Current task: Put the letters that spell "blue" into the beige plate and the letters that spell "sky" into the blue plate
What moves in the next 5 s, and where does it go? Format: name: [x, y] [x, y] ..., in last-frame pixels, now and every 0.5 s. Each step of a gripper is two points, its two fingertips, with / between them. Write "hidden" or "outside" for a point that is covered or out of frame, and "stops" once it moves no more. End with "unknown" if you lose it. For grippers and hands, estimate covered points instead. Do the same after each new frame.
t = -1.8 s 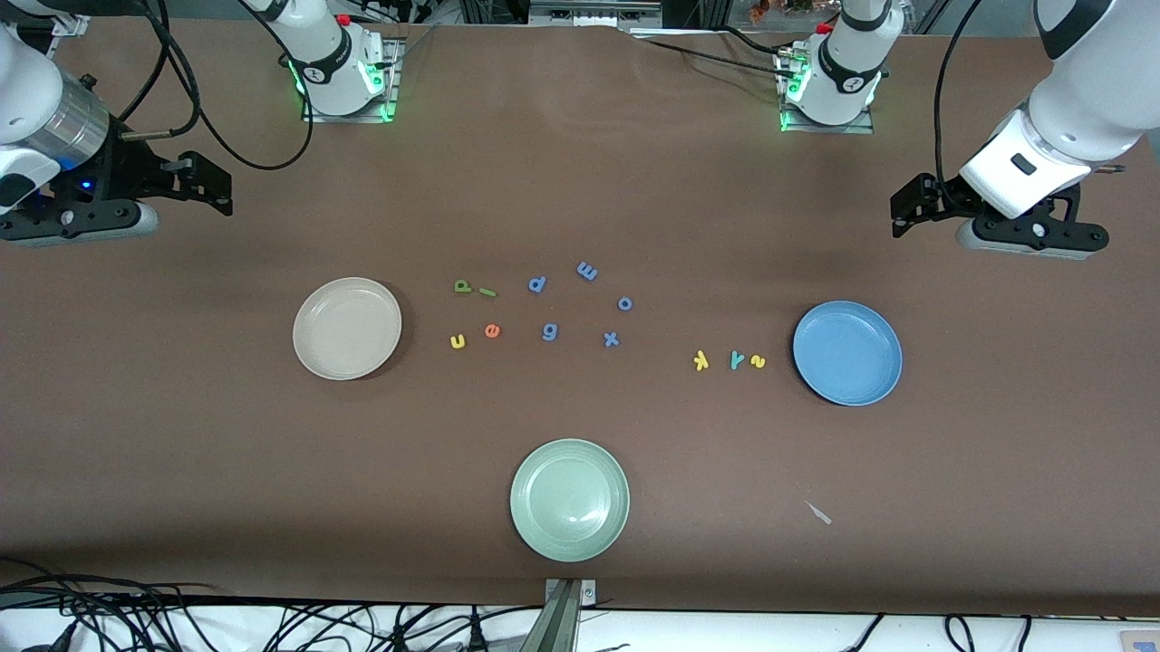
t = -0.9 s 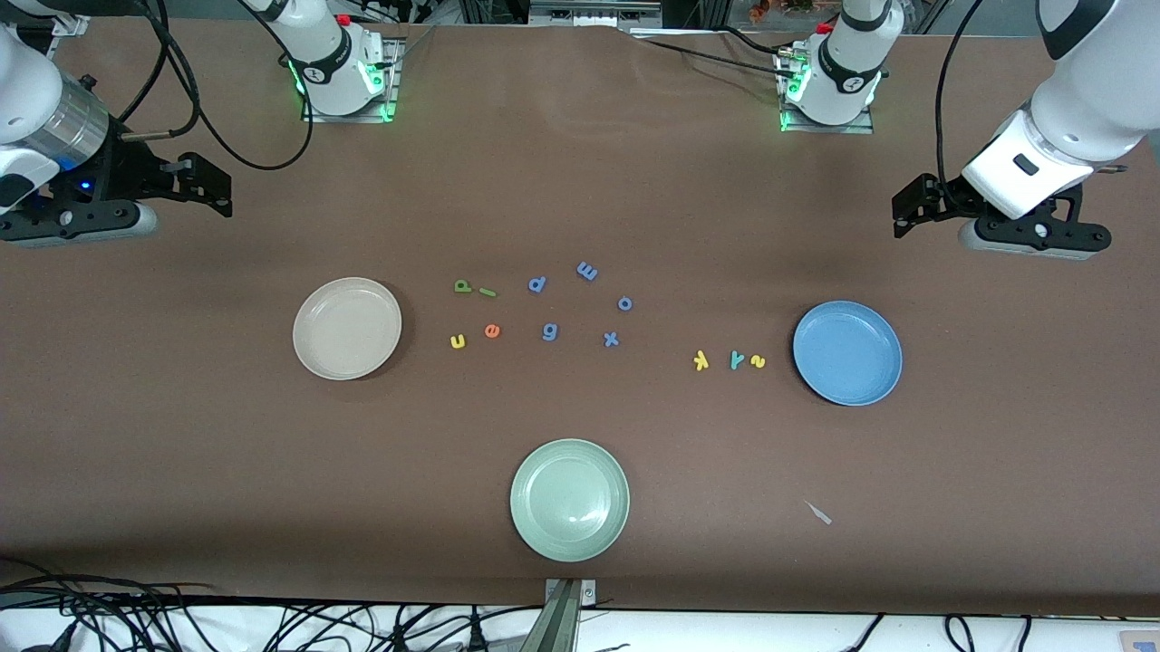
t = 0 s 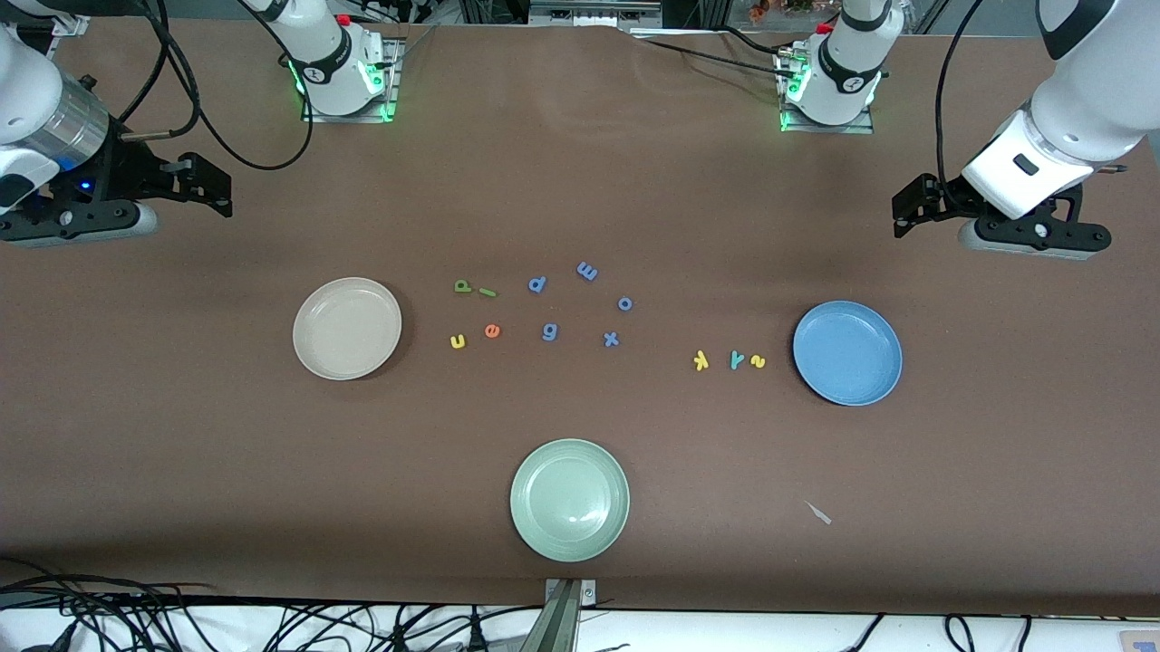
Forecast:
robot's left gripper: [898, 231]/[967, 238] [898, 231]/[967, 238] [899, 231]/[968, 238] [899, 231]/[968, 238] [899, 231]/[969, 238] [899, 231]/[969, 238] [900, 231]/[969, 238] [900, 231]/[969, 238] [899, 231]/[969, 238] [899, 229]/[968, 237] [878, 227]/[943, 237]

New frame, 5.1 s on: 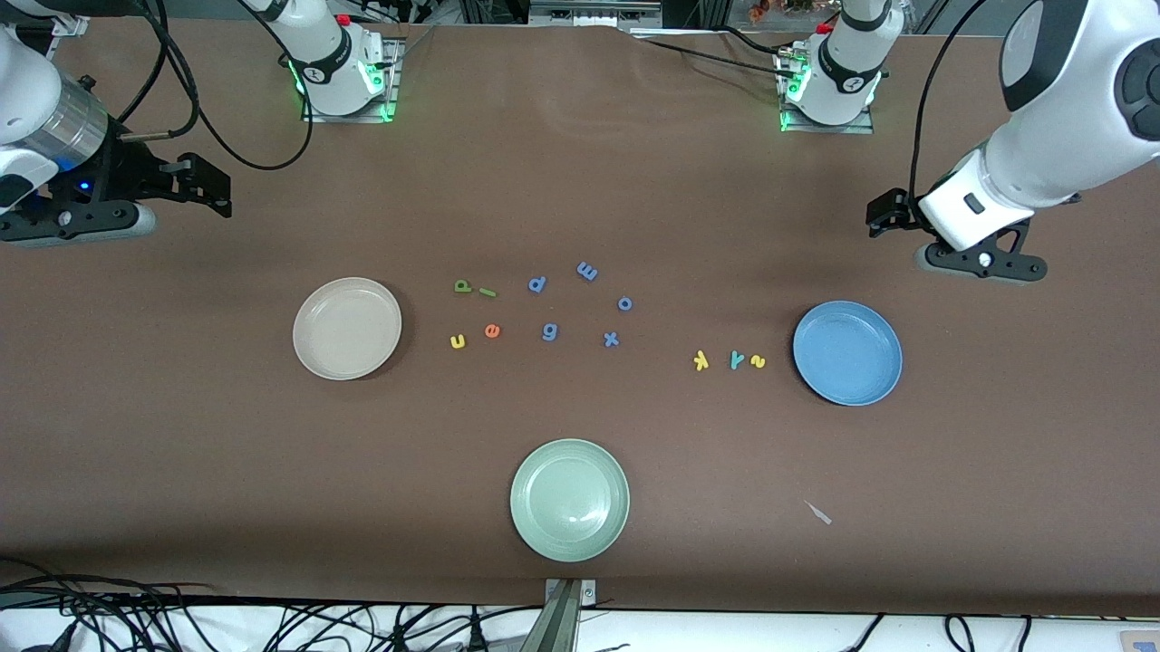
robot's left gripper: [874, 230]/[938, 241] [811, 282]/[870, 299] [746, 343]/[801, 347] [686, 359]/[734, 350] [679, 364]/[716, 353] [681, 365]/[712, 356] [690, 364]/[701, 360] [717, 369]/[729, 366] [821, 370]/[834, 370] [816, 359]/[856, 360] [773, 355]/[825, 354]
robot's right gripper: [153, 219]/[226, 211] [148, 223]/[221, 216] [142, 228]/[215, 222] [176, 234]/[247, 226] [224, 259]/[291, 251] [312, 315]/[371, 313] [394, 334]/[445, 337] [432, 346]/[480, 342] [433, 352]/[479, 343] [432, 348]/[472, 340] [441, 348]/[465, 343]

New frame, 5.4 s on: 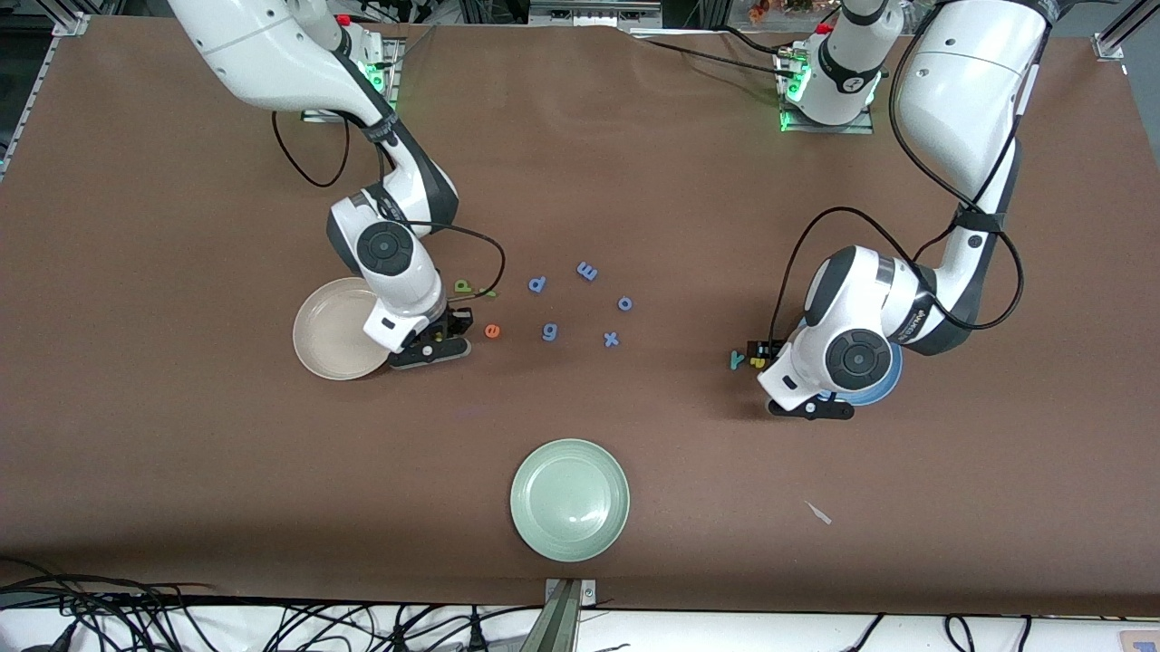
orange letter e: [491, 330] [491, 330] [491, 330] hidden hidden hidden hidden hidden hidden [377, 324] [377, 324]
yellow letter s: [758, 360] hidden hidden hidden hidden hidden hidden [848, 389] stops
robot's left gripper: [761, 348]/[812, 350] [754, 337]/[796, 366] [749, 332]/[767, 378] [742, 333]/[745, 375] [752, 345]/[751, 375] [752, 354]/[752, 371] [761, 361]/[761, 371] [835, 359]/[837, 374] [827, 334]/[842, 381] [747, 311]/[789, 344] [711, 328]/[758, 346]
robot's right gripper: [438, 342]/[450, 340] [352, 338]/[366, 333] [349, 333]/[378, 323] [447, 321]/[478, 318] [477, 327]/[505, 326] [482, 328]/[504, 328] [476, 334]/[490, 333] [384, 332]/[399, 328] [349, 317]/[380, 308] [383, 302]/[419, 299] [428, 286]/[462, 288]

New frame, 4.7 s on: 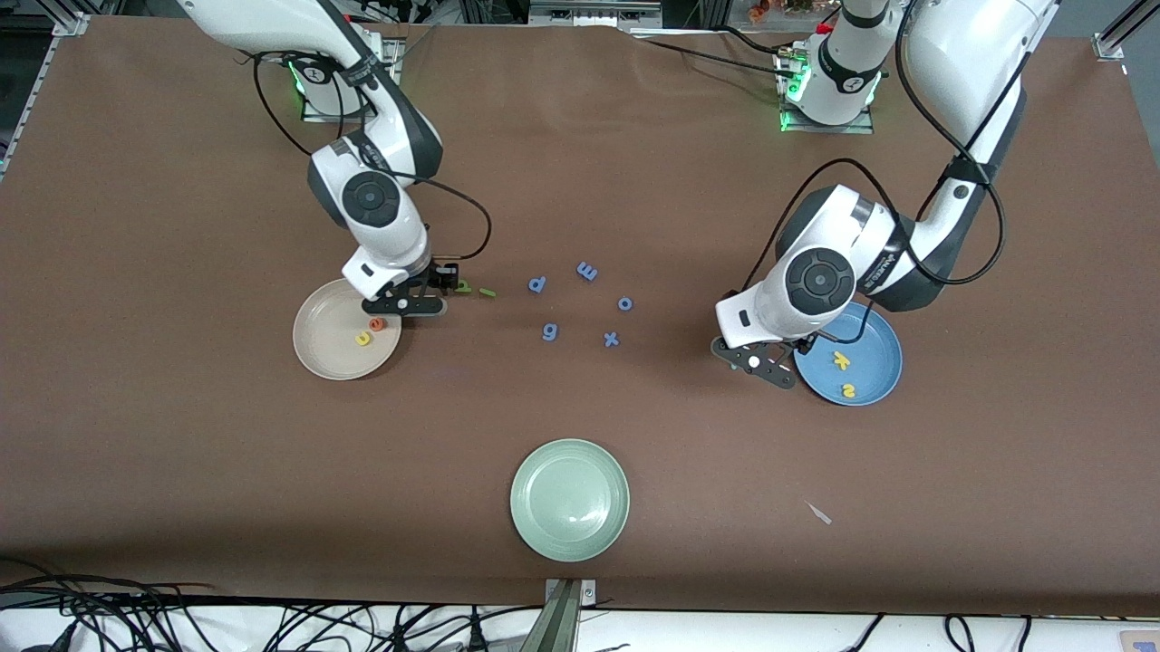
green letter b: [462, 286] hidden hidden hidden hidden hidden hidden hidden hidden [361, 322] [361, 322]
robot's left gripper: [734, 316]/[781, 341] [713, 332]/[756, 348] [723, 344]/[755, 357] [725, 350]/[749, 360] [732, 354]/[744, 359] [771, 355]/[784, 360] [833, 342]/[852, 351] [815, 336]/[860, 358] [821, 322]/[880, 347] [911, 317]/[990, 337] [930, 301]/[1002, 312]
robot's right gripper: [408, 291]/[443, 291] [435, 287]/[469, 289] [444, 286]/[477, 288] [449, 286]/[475, 286] [455, 287]/[468, 287] [401, 305]/[414, 303] [343, 318]/[361, 313] [356, 316]/[388, 309] [443, 306]/[476, 307] [472, 304]/[503, 308] [482, 305]/[491, 307]

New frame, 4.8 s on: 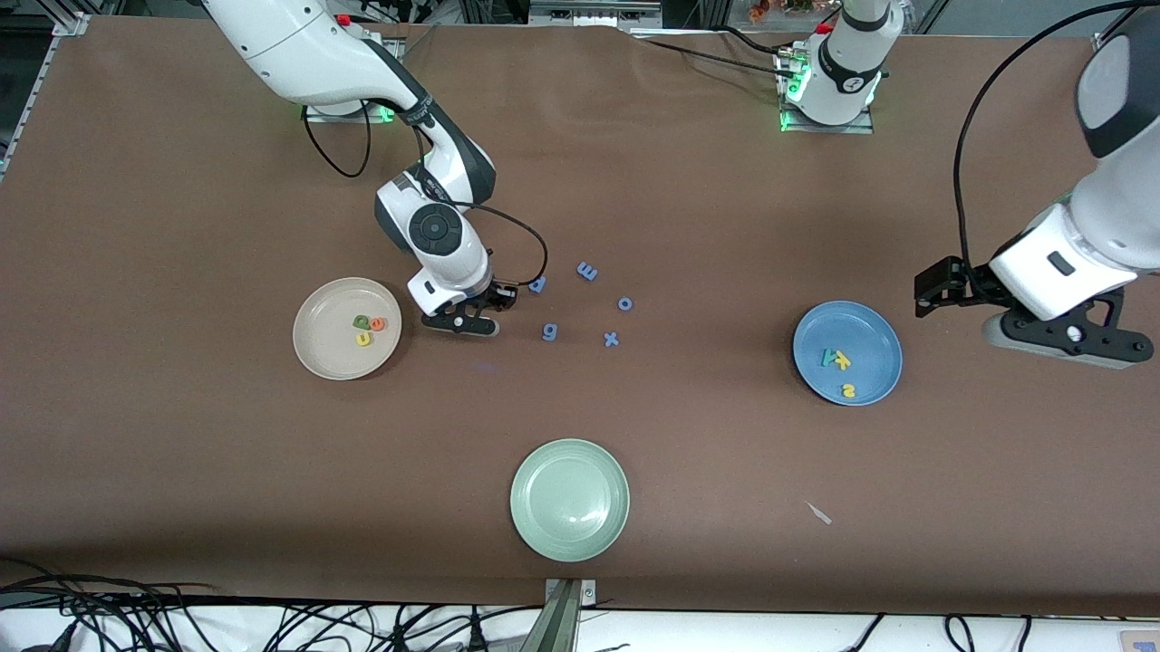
robot's left gripper: [920, 310]/[995, 324] [950, 278]/[1022, 285] [949, 265]/[1021, 271] [949, 265]/[1021, 271] [949, 265]/[1020, 270] stops
robot's right gripper: [477, 304]/[498, 307] [468, 310]/[473, 311] [354, 319]/[359, 317] [318, 317]/[331, 312] [298, 318]/[338, 307] [228, 257]/[294, 242] [167, 214]/[237, 202] [159, 209]/[232, 198] [154, 209]/[227, 198] stops

